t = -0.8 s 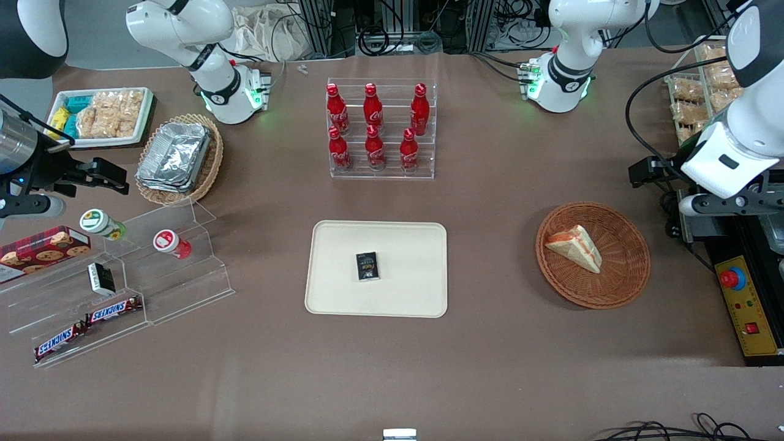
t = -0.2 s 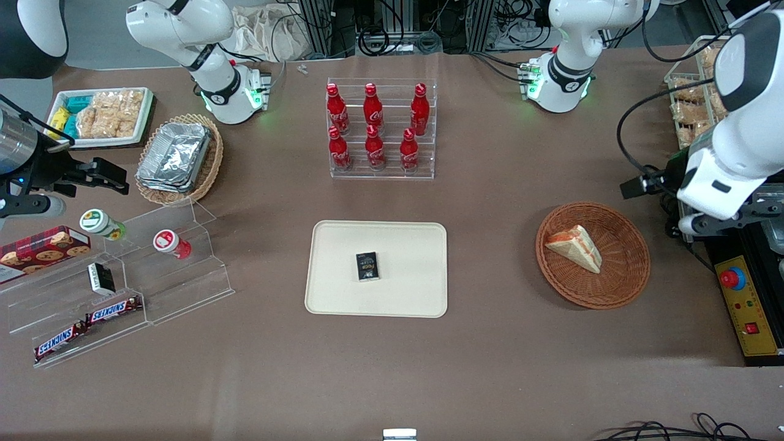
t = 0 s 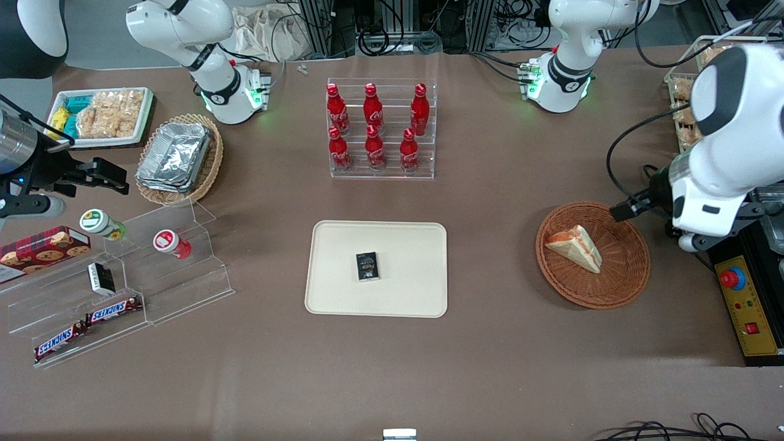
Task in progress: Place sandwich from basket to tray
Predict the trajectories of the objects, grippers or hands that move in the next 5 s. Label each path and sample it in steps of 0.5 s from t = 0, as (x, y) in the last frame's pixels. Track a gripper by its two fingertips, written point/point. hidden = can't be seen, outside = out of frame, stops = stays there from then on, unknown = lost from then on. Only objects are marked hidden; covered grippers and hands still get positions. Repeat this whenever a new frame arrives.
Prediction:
triangular sandwich: (575, 247) (575, 247) (575, 247) (575, 247) (575, 247) (588, 249) (601, 247) (495, 251) hidden hidden hidden
gripper: (618, 221)/(655, 199) (597, 251)/(618, 222) (585, 263)/(599, 232) (580, 257)/(594, 228) (579, 255)/(586, 236) (592, 253)/(595, 245) (612, 249)/(617, 242) (490, 249)/(497, 245) (431, 262)/(438, 261) (425, 264)/(432, 263) (415, 270)/(440, 267)

